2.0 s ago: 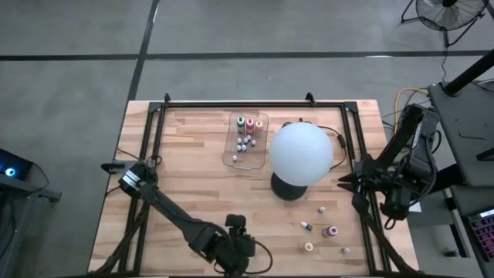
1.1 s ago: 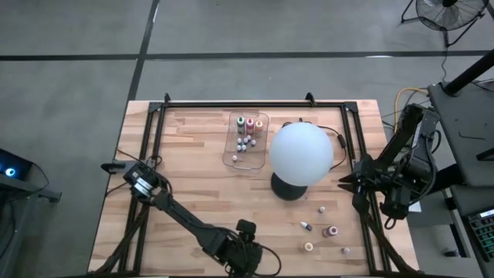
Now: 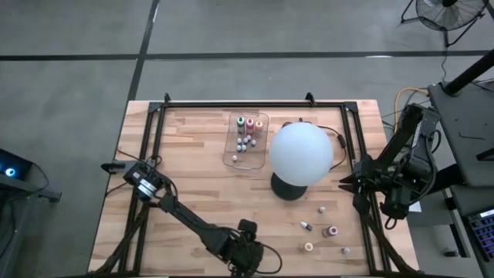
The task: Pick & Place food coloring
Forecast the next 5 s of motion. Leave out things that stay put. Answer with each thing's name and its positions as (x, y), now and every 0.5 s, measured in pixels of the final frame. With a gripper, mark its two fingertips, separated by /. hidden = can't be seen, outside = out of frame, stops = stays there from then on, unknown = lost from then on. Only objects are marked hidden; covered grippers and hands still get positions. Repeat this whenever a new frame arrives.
robot's left gripper: (257, 244)/(254, 257) (256, 247)/(253, 259) (257, 248)/(255, 259) (257, 250)/(255, 257) (256, 252)/(256, 254) (253, 248)/(253, 250) (256, 216)/(257, 218) (242, 161)/(243, 163) (237, 135)/(238, 136) (239, 135)/(240, 136) (237, 141)/(238, 142)

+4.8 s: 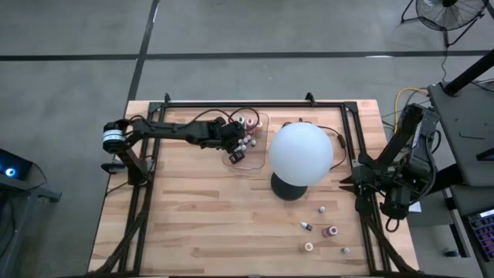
robot's left gripper: (236, 140)/(236, 141) (240, 141)/(240, 142) (239, 140)/(240, 141) (237, 142)/(238, 143) (238, 140)/(240, 142) (237, 140)/(239, 142) (236, 140)/(241, 144) (236, 135)/(242, 142) (241, 143)/(248, 150) (238, 174)/(245, 181) (243, 201)/(250, 209)
robot's right gripper: (339, 188)/(340, 185) (339, 189)/(339, 185) (338, 189)/(339, 185) (338, 189)/(338, 185) (338, 189)/(338, 185) (338, 189)/(338, 185) (338, 189)/(338, 186) (338, 189)/(338, 186) (338, 189)/(338, 186) (337, 199)/(337, 192) (336, 211)/(334, 203)

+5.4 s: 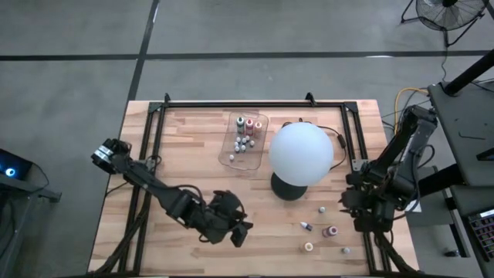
small white-capped food coloring bottle: (322, 210) (322, 210) (322, 210) (322, 210) (322, 210) (322, 210) (322, 209) (327, 211) (332, 213) (331, 222) (312, 235)
robot's left gripper: (248, 216)/(254, 224) (248, 222)/(253, 230) (248, 222)/(253, 230) (247, 223)/(252, 232) (248, 223)/(252, 232) (247, 223)/(252, 232) (247, 223)/(252, 232) (247, 225)/(251, 233) (247, 225)/(251, 233) (256, 223)/(259, 233) (250, 220)/(252, 232)
robot's right gripper: (340, 212)/(339, 204) (332, 219)/(331, 210) (327, 218)/(328, 209) (323, 217)/(325, 208) (322, 215)/(323, 207) (321, 215)/(323, 207) (321, 213)/(322, 209) (324, 217)/(324, 215) (332, 211)/(333, 209) (335, 226)/(335, 223) (313, 239)/(313, 235)

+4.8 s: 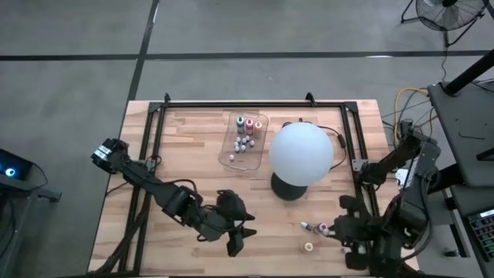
small white-capped food coloring bottle: (325, 232) (288, 239) (257, 242) (248, 237) (247, 233) hidden hidden hidden hidden hidden (242, 223)
robot's left gripper: (255, 220)/(258, 231) (244, 223)/(244, 236) (241, 226)/(238, 240) (245, 231)/(241, 244) (250, 221)/(248, 235) (249, 226)/(248, 235) (250, 227)/(249, 234) (250, 228)/(250, 234) (249, 229)/(249, 231) (248, 229)/(248, 231) (243, 223)/(243, 225)
robot's right gripper: (326, 236)/(326, 232) (288, 244)/(288, 241) (255, 249)/(255, 246) (248, 239)/(249, 236) (248, 237)/(249, 234) (248, 237)/(249, 234) (248, 237)/(249, 233) (248, 236)/(249, 233) (248, 235)/(249, 232) (249, 238)/(250, 230) (252, 235)/(256, 223)

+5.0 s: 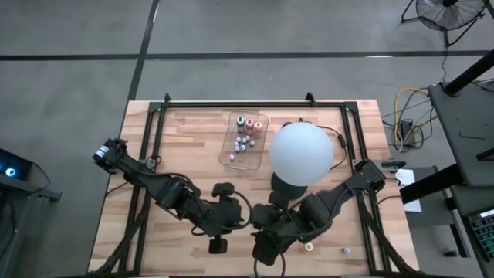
small white-capped food coloring bottle: (242, 223) (237, 212) (228, 193) (224, 177) (224, 163) (225, 149) hidden hidden hidden hidden hidden
robot's left gripper: (243, 223)/(243, 225) (239, 213)/(239, 215) (233, 190)/(233, 192) (217, 172)/(217, 174) (210, 158)/(211, 159) (218, 146)/(218, 148) (238, 143)/(238, 144) (249, 147)/(249, 149) (252, 146)/(252, 148) (250, 143)/(251, 144) (249, 143)/(249, 144)
robot's right gripper: (252, 235)/(256, 223) (265, 230)/(269, 219) (276, 235)/(279, 224) (280, 240)/(283, 229) (273, 227)/(278, 219) (269, 228)/(275, 220) (258, 226)/(263, 218) (255, 220)/(260, 214) (254, 217)/(258, 211) stops

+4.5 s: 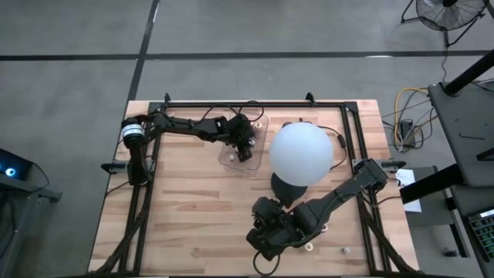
robot's left gripper: (250, 143)/(251, 144) (249, 143)/(249, 144) (247, 143)/(249, 147) (245, 139)/(247, 146) (231, 136)/(231, 144) (212, 148)/(211, 157) (218, 154)/(219, 161) (224, 176)/(226, 184) (228, 186)/(230, 193) (229, 187)/(231, 195) (233, 186)/(234, 194)
robot's right gripper: (253, 215)/(258, 209) (253, 214)/(258, 208) (253, 214)/(257, 208) (253, 213)/(258, 207) (267, 235)/(271, 227) (317, 259)/(322, 248) (344, 268)/(347, 257) (347, 255)/(350, 245) (356, 253)/(353, 242) (354, 253)/(348, 242) (354, 251)/(346, 243)

